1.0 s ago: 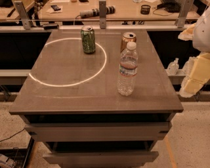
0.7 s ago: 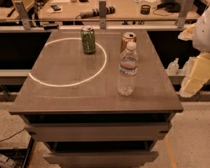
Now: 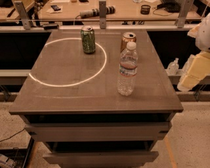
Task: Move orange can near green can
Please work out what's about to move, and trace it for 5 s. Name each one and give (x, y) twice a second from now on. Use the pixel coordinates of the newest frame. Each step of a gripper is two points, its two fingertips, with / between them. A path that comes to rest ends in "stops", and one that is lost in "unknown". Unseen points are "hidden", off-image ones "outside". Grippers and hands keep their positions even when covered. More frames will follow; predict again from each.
robot gripper: (182, 90)/(181, 82) (179, 80)/(180, 75) (175, 69)/(176, 65) (170, 58)/(172, 55) (163, 48)/(165, 46) (153, 43)/(156, 40) (143, 44)/(144, 40) (134, 47)/(134, 42) (130, 54)/(129, 46) (129, 54)/(128, 47) (129, 52)/(128, 46)

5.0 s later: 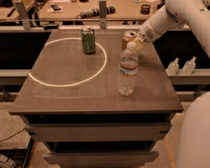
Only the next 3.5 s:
orange can: (129, 45) (136, 33) (134, 24) (126, 19) (114, 24) (104, 30) (105, 33) (107, 35)
robot gripper: (129, 52)/(128, 46) (134, 41)/(133, 36) (131, 33)/(131, 28) (124, 28)/(123, 23) (113, 32)/(112, 27) (105, 38)/(104, 32) (105, 41)/(104, 34) (107, 43)/(106, 36)

